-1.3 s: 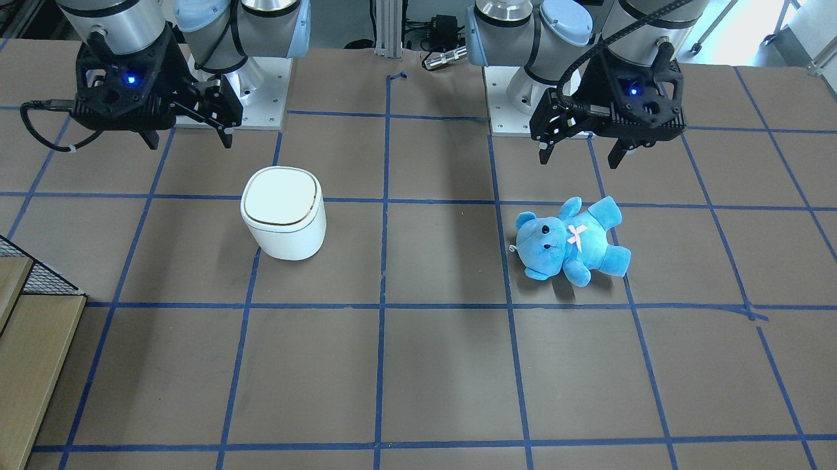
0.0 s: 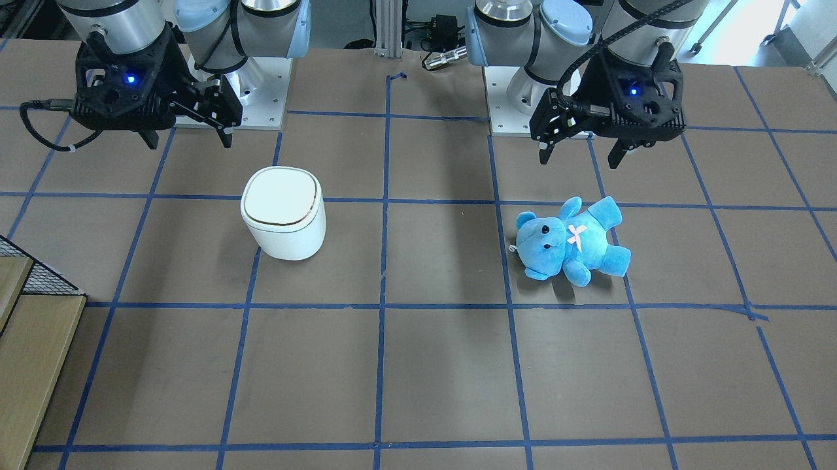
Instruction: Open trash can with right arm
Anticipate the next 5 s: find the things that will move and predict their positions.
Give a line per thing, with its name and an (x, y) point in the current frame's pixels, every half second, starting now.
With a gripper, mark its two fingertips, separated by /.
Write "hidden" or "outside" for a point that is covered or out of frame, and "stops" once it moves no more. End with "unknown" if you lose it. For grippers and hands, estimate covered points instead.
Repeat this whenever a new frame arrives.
robot's right gripper: (226, 144)/(158, 144) (227, 144)/(158, 144) (230, 142)/(162, 141) (245, 140)/(209, 137) (256, 149)/(255, 149) (267, 194)/(266, 194) (274, 194)/(273, 194) (273, 185)/(273, 185) (274, 189)/(274, 189) (275, 190)/(274, 190) (275, 167)/(275, 167)

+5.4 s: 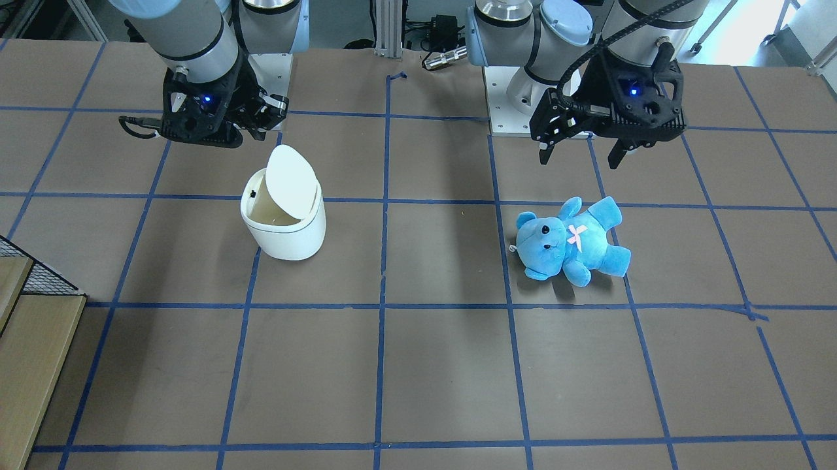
robot's right gripper: (264, 137)/(264, 137) (254, 140)/(228, 140) (232, 159)/(163, 158) (221, 153)/(153, 149) (193, 158)/(122, 155) (201, 161)/(131, 157) (207, 162)/(137, 160) (217, 159)/(147, 154) stops

